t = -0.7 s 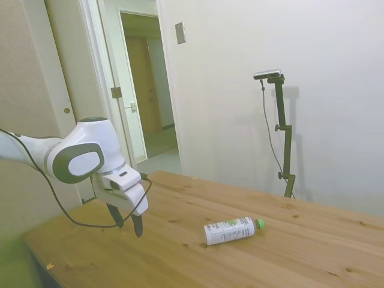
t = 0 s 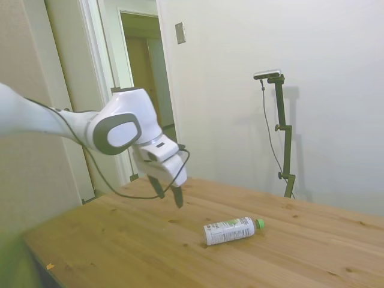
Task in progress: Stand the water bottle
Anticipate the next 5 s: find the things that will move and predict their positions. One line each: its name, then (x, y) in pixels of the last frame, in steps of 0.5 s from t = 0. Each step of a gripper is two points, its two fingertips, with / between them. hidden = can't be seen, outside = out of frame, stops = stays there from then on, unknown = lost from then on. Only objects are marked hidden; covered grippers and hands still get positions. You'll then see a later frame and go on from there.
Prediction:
white bottle with green cap: (232, 230) (232, 230) (232, 230) (232, 230) (232, 230) (232, 231) (228, 232) (214, 219) (190, 196) (183, 181) (203, 179)
gripper: (187, 202)/(171, 194) (239, 202)/(224, 193) (259, 214)/(245, 203) (264, 227)/(250, 216) (265, 233)/(251, 222) (264, 233)/(251, 222) (255, 232)/(248, 225) (241, 215)/(237, 212) (207, 169)/(204, 167) (199, 164)/(197, 163) (215, 156)/(214, 155)

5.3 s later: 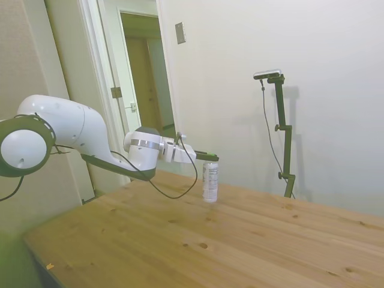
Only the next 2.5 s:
white bottle with green cap: (211, 179) (214, 184) stops
gripper: (216, 159)/(214, 158) (219, 164)/(218, 162) (218, 165)/(217, 163) (218, 165)/(216, 162) (202, 165)/(197, 161) (180, 177)/(171, 174)

